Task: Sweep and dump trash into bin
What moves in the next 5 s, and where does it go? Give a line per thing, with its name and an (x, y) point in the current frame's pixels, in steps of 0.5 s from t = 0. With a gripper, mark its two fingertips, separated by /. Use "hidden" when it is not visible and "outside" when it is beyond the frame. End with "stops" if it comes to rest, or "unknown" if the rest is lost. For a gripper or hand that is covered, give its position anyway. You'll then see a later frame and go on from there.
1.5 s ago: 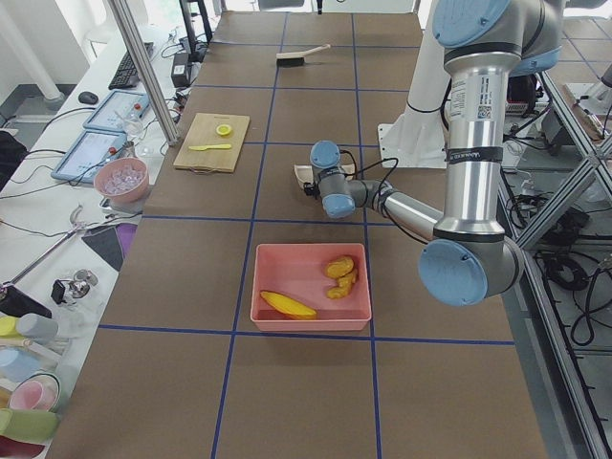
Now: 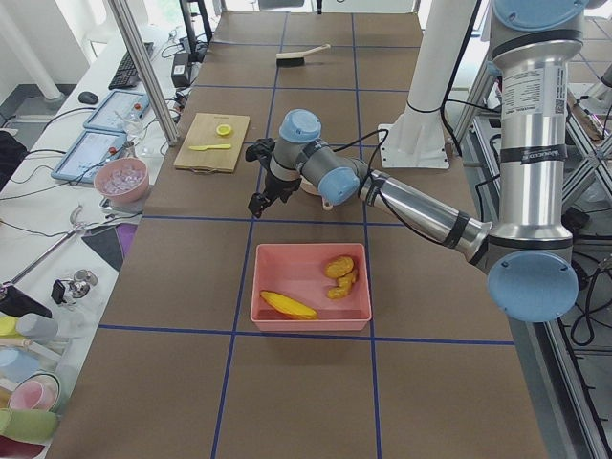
robot's left gripper: (258, 216)/(282, 202) (256, 269)/(272, 243) (291, 315)/(296, 282) (305, 330)/(303, 296) (287, 312)/(285, 278) (273, 318)/(274, 284) (271, 325)/(273, 290) (272, 326)/(273, 292) (276, 332)/(276, 297) (278, 334)/(279, 300) (280, 338)/(279, 303)

